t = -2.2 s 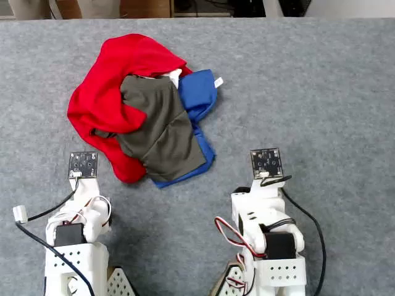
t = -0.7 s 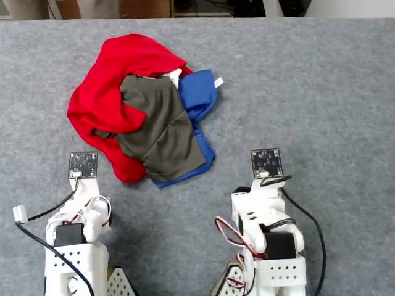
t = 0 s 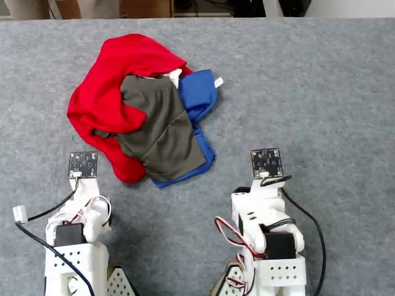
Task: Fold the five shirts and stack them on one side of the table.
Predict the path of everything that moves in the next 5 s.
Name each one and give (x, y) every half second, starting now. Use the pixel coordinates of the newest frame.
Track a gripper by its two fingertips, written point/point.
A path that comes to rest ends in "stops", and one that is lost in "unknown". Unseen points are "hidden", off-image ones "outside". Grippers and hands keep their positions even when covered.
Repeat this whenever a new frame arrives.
olive green shirt: (154, 126) (154, 126) (154, 126) (154, 126) (154, 126) (154, 126) (154, 126) (154, 126) (153, 123) (171, 114) (265, 92)
right gripper: (246, 194)/(251, 194) (246, 194)/(251, 194) (245, 178)/(251, 177) (245, 162)/(251, 161) (232, 140)/(247, 135) (213, 114)/(242, 103) (180, 113)/(208, 105) (154, 117)/(174, 113) (161, 105)/(167, 104) (185, 85)/(191, 84) (313, 44)/(319, 46)

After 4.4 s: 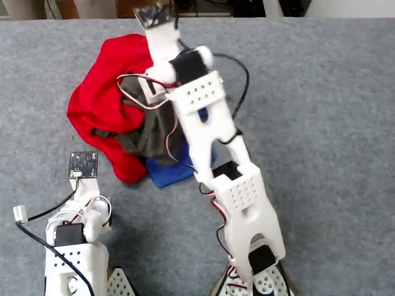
olive green shirt: (152, 118) (246, 96) (305, 96) (310, 126) (316, 157) (318, 170) stops
red shirt: (122, 102) (128, 104) (131, 105) (131, 105) (131, 105) (130, 105) (129, 105) (81, 100) (41, 111) (42, 121) (52, 131)
royal blue shirt: (180, 131) (180, 131) (180, 131) (180, 131) (180, 131) (177, 131) (173, 131) (98, 130) (60, 154) (56, 166) (57, 173)
white shirt: hidden hidden (159, 94) (159, 94) (159, 94) (157, 94) (154, 95) (64, 96) hidden hidden hidden
left gripper: (98, 208)/(102, 208) (98, 208)/(102, 208) (101, 194)/(110, 195) (110, 159)/(127, 160) (119, 124)/(145, 126) (125, 108)/(147, 110) (130, 104)/(138, 106) outside (5, 65)/(11, 63) (32, 78)/(37, 77) (66, 95)/(71, 95)
right gripper: (159, 94)/(165, 92) (287, 53)/(293, 53) (353, 45)/(359, 47) (324, 87)/(330, 89) (296, 130)/(302, 131) (285, 147)/(290, 148) (285, 147)/(290, 148) (283, 147)/(289, 148) (280, 146)/(286, 148) stops

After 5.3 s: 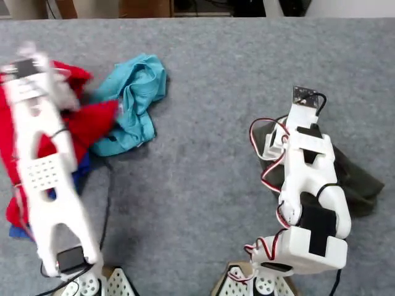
olive green shirt: (318, 170) (318, 170) (318, 170) (318, 170) (307, 168) (250, 158) (193, 149) (158, 136) (175, 154) (185, 164) (185, 164)
red shirt: (44, 133) (28, 131) (30, 134) (29, 134) (28, 135) (30, 137) (33, 139) stops
white shirt: hidden (12, 114) (28, 108) (28, 108) (28, 108) hidden hidden hidden hidden hidden hidden
turquoise shirt: (127, 106) (127, 106) (127, 106) (105, 97) (28, 74) (28, 90) (28, 105) (28, 115) stops
left gripper: (52, 104)/(58, 102) outside (85, 89)/(115, 86) (114, 122)/(120, 122) outside outside outside outside outside outside outside
right gripper: (280, 146)/(285, 147) (280, 146)/(285, 147) (280, 146)/(285, 147) (280, 146)/(285, 147) (267, 140)/(272, 141) (202, 112)/(207, 111) (137, 84)/(143, 80) (127, 58)/(132, 54) (204, 116)/(210, 113) (254, 157)/(260, 156) (255, 158)/(260, 158)

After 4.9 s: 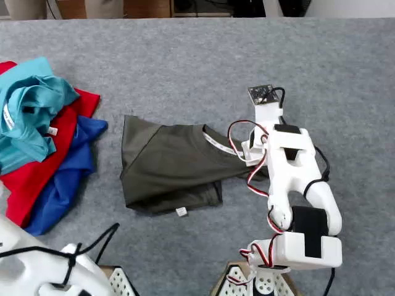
olive green shirt: (185, 164) (185, 164) (185, 160) (185, 156) (187, 155) (199, 167) (211, 180) (209, 179) (203, 175) (197, 174) (190, 173)
left gripper: outside (46, 133)/(88, 125) (81, 120)/(110, 116) (116, 108)/(132, 107) (147, 101)/(155, 102) (163, 115)/(182, 112) (179, 128)/(209, 123) (169, 139)/(191, 136) (153, 150)/(161, 150) (136, 154)/(142, 155) (120, 156)/(126, 157)
right gripper: (255, 158)/(260, 158) (255, 158)/(260, 158) (255, 158)/(260, 158) (255, 158)/(260, 158) (257, 163)/(263, 163) (270, 187)/(275, 188) (283, 211)/(288, 213) (255, 185)/(267, 189) (216, 146)/(238, 152) (232, 149)/(250, 154) (260, 163)/(272, 165)

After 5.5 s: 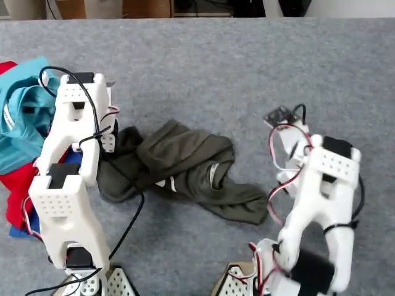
olive green shirt: (183, 171) (181, 173) (181, 173) (181, 173) (179, 176) (181, 171) (209, 157) (236, 140) (246, 144) (250, 164) (254, 183)
left gripper: (104, 159)/(109, 160) (101, 165)/(107, 165) (101, 165)/(106, 166) (101, 165)/(106, 166) (95, 165)/(101, 166) (98, 162)/(103, 163) (135, 140)/(140, 141) (162, 115)/(167, 117) (171, 123)/(180, 127) (180, 150)/(196, 156) (189, 177)/(211, 186)
right gripper: (289, 176)/(294, 176) (220, 134)/(233, 130) (176, 123)/(191, 118) (167, 130)/(177, 126) (175, 146)/(181, 144) (194, 130)/(200, 128) (266, 102)/(271, 101) (326, 91)/(332, 92) (331, 95)/(337, 96) (316, 104)/(322, 105) (301, 113)/(307, 114)

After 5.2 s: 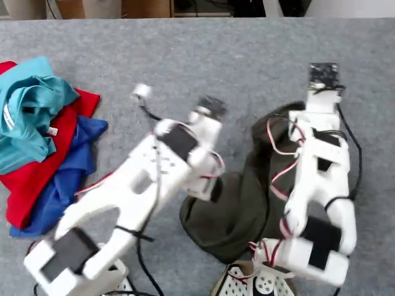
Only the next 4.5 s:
olive green shirt: (256, 191) (252, 181) (248, 171) (244, 162) (241, 162) (243, 161) (246, 158) (248, 155) (262, 162) (256, 178)
left gripper: (193, 188)/(217, 197) (188, 167)/(207, 174) (184, 146)/(197, 150) (180, 125)/(186, 127) (159, 122)/(187, 123) (180, 154)/(200, 160) (186, 131)/(194, 133) (187, 127)/(192, 129) (184, 158)/(188, 163) (141, 157)/(146, 162)
right gripper: (295, 117)/(301, 117) (306, 120)/(311, 121) (316, 123)/(322, 124) (327, 126)/(332, 128) (326, 126)/(331, 128) (325, 126)/(331, 128) (325, 126)/(330, 128) (335, 115)/(341, 116) (360, 105)/(366, 107) (380, 120)/(386, 123)

